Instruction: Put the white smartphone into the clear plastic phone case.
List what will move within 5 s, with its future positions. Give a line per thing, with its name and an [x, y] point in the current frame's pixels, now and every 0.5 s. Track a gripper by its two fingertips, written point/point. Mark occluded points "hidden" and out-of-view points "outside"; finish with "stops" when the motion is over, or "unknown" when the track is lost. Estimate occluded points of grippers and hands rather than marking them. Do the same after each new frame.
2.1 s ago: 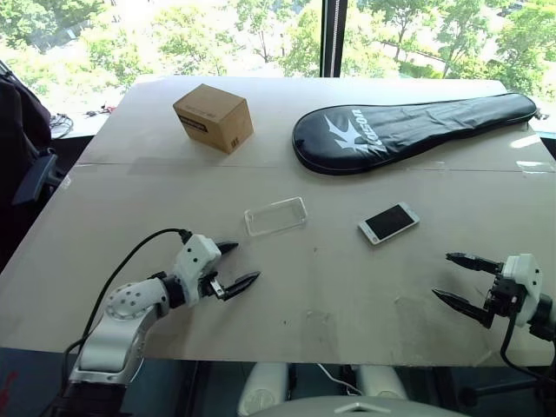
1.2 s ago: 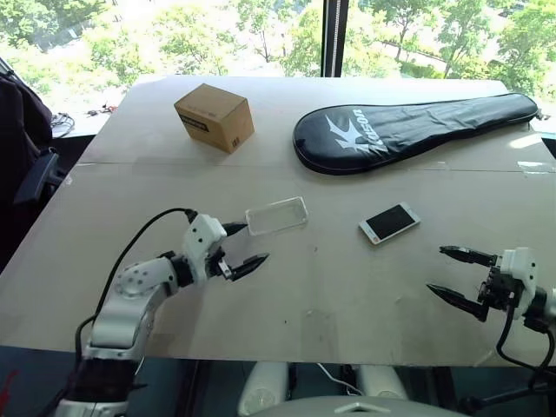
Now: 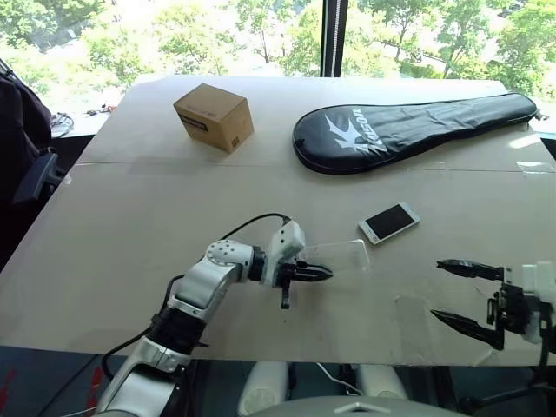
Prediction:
white smartphone: [389, 222] [385, 221] [387, 219] [386, 226] [386, 232] [379, 231] [379, 230] [375, 256] [369, 272] stops
left gripper: [332, 272]/[333, 275] [339, 255]/[346, 295] [306, 198]/[321, 234] [308, 198]/[324, 234] [311, 201]/[326, 236] [313, 203]/[327, 238] [313, 206]/[325, 238] [321, 219]/[325, 231] [334, 241]/[334, 244] [342, 260]/[341, 263] [344, 267]/[343, 270]
right gripper: [436, 264]/[430, 311] [454, 256]/[443, 300] [394, 194]/[377, 220] [394, 204]/[383, 234] [396, 223]/[387, 255] [392, 222]/[377, 250] [391, 225]/[379, 248] [383, 243]/[380, 276] [375, 254]/[378, 291] [372, 253]/[375, 292] [382, 260]/[385, 292]

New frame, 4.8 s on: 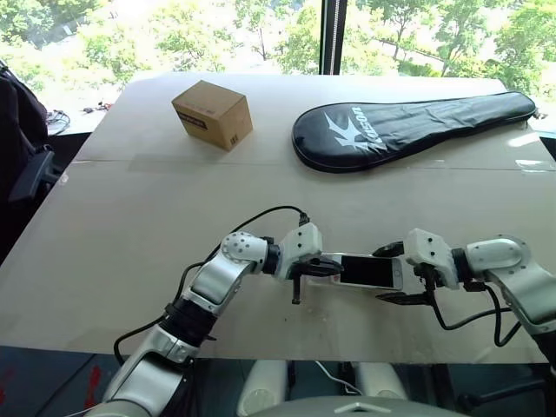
clear plastic phone case: [341, 270] [342, 269] [338, 268] [341, 268] [347, 265] [347, 262] [347, 261] [346, 261] [344, 260] [341, 260] [338, 261]
white smartphone: [367, 271] [367, 270] [363, 268] [362, 267] [352, 266] [351, 263] [351, 262] [350, 262] [349, 261] [345, 260] [341, 261]
left gripper: [343, 268]/[342, 270] [345, 266]/[344, 269] [336, 243]/[336, 247] [300, 268]/[300, 271] [316, 266]/[315, 269] [326, 257]/[325, 261] [332, 264]/[332, 267] [333, 271]/[333, 274] [332, 270]/[331, 273] stops
right gripper: [372, 254]/[375, 296] [398, 269]/[399, 286] [398, 269]/[399, 273] [396, 271]/[397, 276] [388, 270]/[389, 275] [398, 263]/[399, 266] [391, 254]/[392, 258] [383, 252]/[384, 257] [378, 253]/[379, 257] [372, 250]/[373, 253] [367, 250]/[369, 254]

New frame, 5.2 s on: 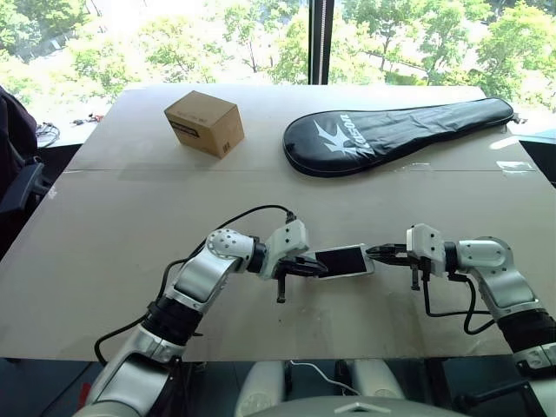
clear plastic phone case: [337, 262] [334, 265] [334, 268] [334, 274] stops
white smartphone: [340, 262] [336, 265] [335, 268] [335, 275] stops
right gripper: [366, 251]/[367, 255] [361, 255]/[363, 258] [361, 259]/[362, 263] [361, 271]/[363, 274] [362, 281]/[363, 285] [360, 284]/[362, 288] [359, 281]/[360, 286] stops

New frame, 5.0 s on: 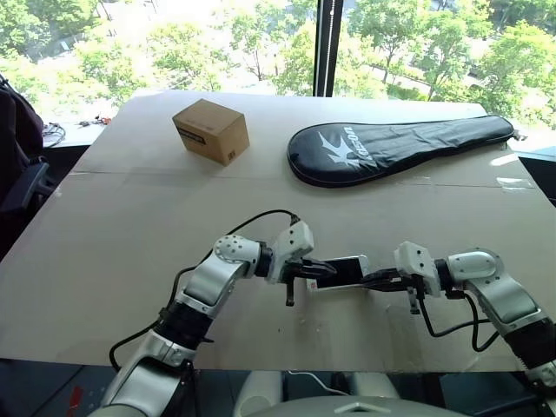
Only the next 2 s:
left gripper: [337, 270]/[336, 274] [335, 267]/[334, 269] [339, 263]/[338, 267] [339, 263]/[338, 265] [334, 260]/[333, 262]
right gripper: [360, 279]/[361, 283] [361, 281]/[362, 285] [371, 282]/[372, 287] [377, 274]/[378, 279] [372, 274]/[374, 279]

